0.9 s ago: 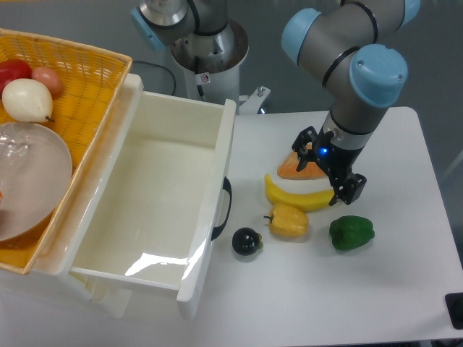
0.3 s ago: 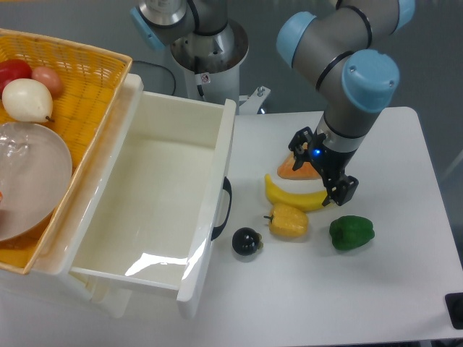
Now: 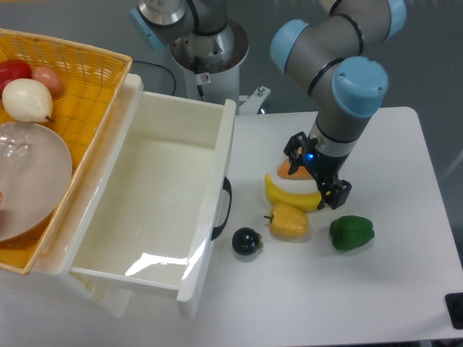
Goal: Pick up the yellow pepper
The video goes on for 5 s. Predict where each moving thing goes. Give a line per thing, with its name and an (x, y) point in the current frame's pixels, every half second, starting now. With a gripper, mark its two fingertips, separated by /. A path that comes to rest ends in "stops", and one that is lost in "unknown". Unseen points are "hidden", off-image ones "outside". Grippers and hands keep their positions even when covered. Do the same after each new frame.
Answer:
gripper: (318, 206)/(291, 175) (311, 222)/(284, 191) (303, 237)/(290, 201) (298, 250)/(289, 213) (295, 246)/(286, 211) (291, 244)/(283, 209) (289, 242)/(283, 206) (293, 245)/(285, 209) (294, 240)/(287, 204) (289, 243)/(283, 208) (290, 243)/(284, 208)

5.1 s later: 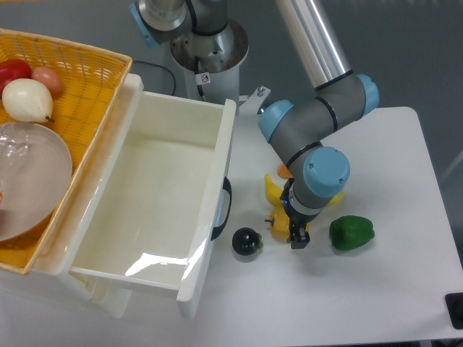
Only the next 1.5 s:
yellow bell pepper: (289, 223) (291, 227) (292, 213) (292, 188)
gripper: (290, 243)/(284, 208) (288, 230)/(288, 228) (290, 217)/(290, 217) (292, 187)/(292, 187)

